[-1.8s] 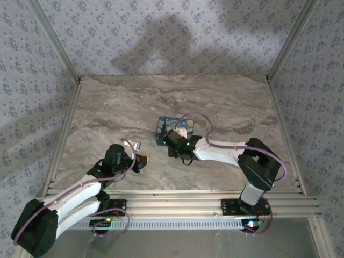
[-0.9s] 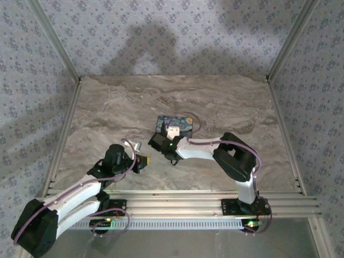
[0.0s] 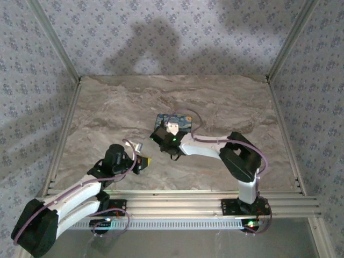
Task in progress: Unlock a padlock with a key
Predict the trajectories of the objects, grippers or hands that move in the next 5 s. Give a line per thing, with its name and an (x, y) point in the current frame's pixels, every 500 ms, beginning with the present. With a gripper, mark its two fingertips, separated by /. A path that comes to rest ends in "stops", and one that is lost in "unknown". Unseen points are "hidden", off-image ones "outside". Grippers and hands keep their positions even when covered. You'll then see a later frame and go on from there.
small silver key: (152, 158) (158, 154) (165, 150) (167, 148) stops
robot's left gripper: (149, 159)/(149, 159) (155, 155)/(156, 156) (163, 151)/(163, 151) (167, 149)/(167, 149) (168, 148)/(168, 148) (167, 146)/(167, 146) (167, 146)/(167, 146) (169, 146)/(169, 146) (165, 146)/(165, 147) stops

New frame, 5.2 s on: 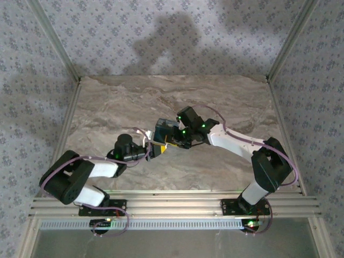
robot's left gripper: (165, 146)/(165, 146) (163, 146)/(163, 146) (164, 143)/(164, 143) (162, 142)/(163, 142) (161, 142)/(161, 142) (157, 143)/(157, 143) (160, 143)/(160, 143) (162, 146)/(162, 146) stops

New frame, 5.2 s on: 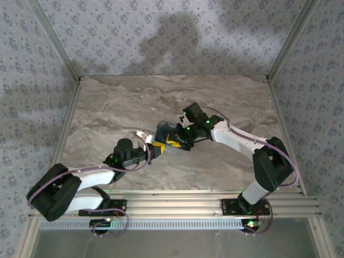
starry night tin box: (175, 135) (175, 136) (175, 136) (175, 136) (176, 135) (177, 134) (177, 133) (178, 133) (181, 133) stops
small blue padlock: (170, 142) (170, 142) (170, 142) (170, 142) (171, 142) (172, 141) (172, 141) (173, 140) (175, 144) (177, 153) hidden
small silver key: (166, 145) (165, 147) (165, 147) (167, 145) (168, 145) (168, 144) (169, 144) (170, 142) (174, 146) (174, 154) (175, 153)
robot's left gripper: (164, 145)/(164, 145) (163, 147)/(163, 147) (163, 146)/(164, 146) (164, 146)/(164, 146) (164, 145)/(164, 145) (165, 143)/(165, 144) (167, 143)/(167, 143) (169, 141)/(169, 141) (173, 145)/(173, 145) (173, 152)/(173, 153) (173, 153)/(173, 153)
robot's right gripper: (168, 141)/(171, 143) (169, 142)/(171, 143) (169, 141)/(171, 143) (169, 141)/(171, 143) (169, 141)/(171, 142) (169, 140)/(171, 142) (170, 140)/(172, 141) (170, 139)/(172, 141) (173, 143)/(175, 144) (170, 150)/(177, 153) (175, 147)/(184, 151)

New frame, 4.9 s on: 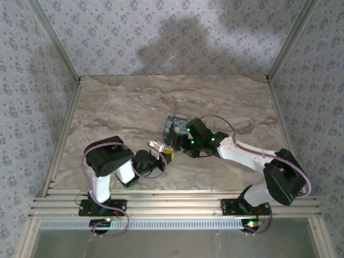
robot's right gripper: (172, 147)/(182, 151) (178, 149)/(187, 154) (173, 147)/(182, 151) (175, 147)/(176, 148) (173, 149)/(182, 153) (174, 147)/(181, 151) (175, 148)/(176, 148) stops

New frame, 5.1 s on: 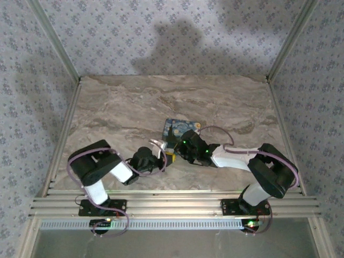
small blue padlock: (176, 153) hidden (170, 148) (170, 150) hidden hidden hidden hidden hidden hidden hidden
small silver key: (175, 155) (174, 155) (169, 154) (168, 154) (168, 154) (167, 154) hidden hidden hidden hidden hidden
robot's left gripper: (175, 155)/(175, 155) (174, 155)/(174, 155) (168, 153)/(168, 154) (166, 151)/(167, 151) (167, 153)/(167, 153) (165, 153)/(166, 153) (164, 157)/(164, 158) stops
robot's right gripper: (176, 149)/(177, 150) (173, 150)/(180, 155) (178, 146)/(185, 152) (173, 146)/(180, 152) (165, 145)/(173, 150) (165, 146)/(173, 153) (166, 147)/(174, 154) (164, 152)/(171, 157) (165, 153)/(170, 157) stops

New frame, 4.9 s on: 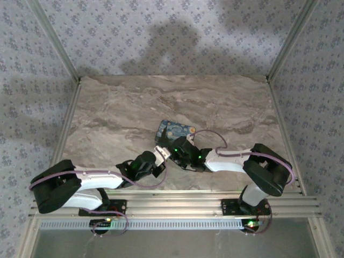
starry night tin box: (175, 137) (174, 137) (181, 136) (186, 135) (189, 138) (191, 138) (193, 139) stops
small blue padlock: hidden hidden hidden (194, 149) (197, 150) (199, 149) (205, 152) (210, 153) (195, 140) hidden (155, 148)
small silver key: hidden hidden hidden (191, 154) (193, 155) (196, 154) (200, 156) (206, 156) (191, 145) hidden (152, 155)
robot's left gripper: (165, 158)/(165, 158) (166, 159)/(166, 159) (159, 152)/(164, 156) (155, 151)/(160, 154) (153, 152)/(158, 155) (157, 151)/(162, 153) (162, 147)/(167, 150) (162, 147)/(167, 150) (136, 134)/(155, 138) (117, 140)/(137, 142) (114, 143)/(134, 144)
robot's right gripper: (167, 152)/(172, 156) (170, 154)/(170, 154) (184, 151)/(184, 151) (194, 151)/(194, 151) (196, 153)/(196, 153) (197, 150)/(197, 150) (206, 151)/(206, 151) (211, 151)/(211, 151) (195, 137)/(195, 137) (147, 138)/(148, 138) (143, 138)/(152, 137)

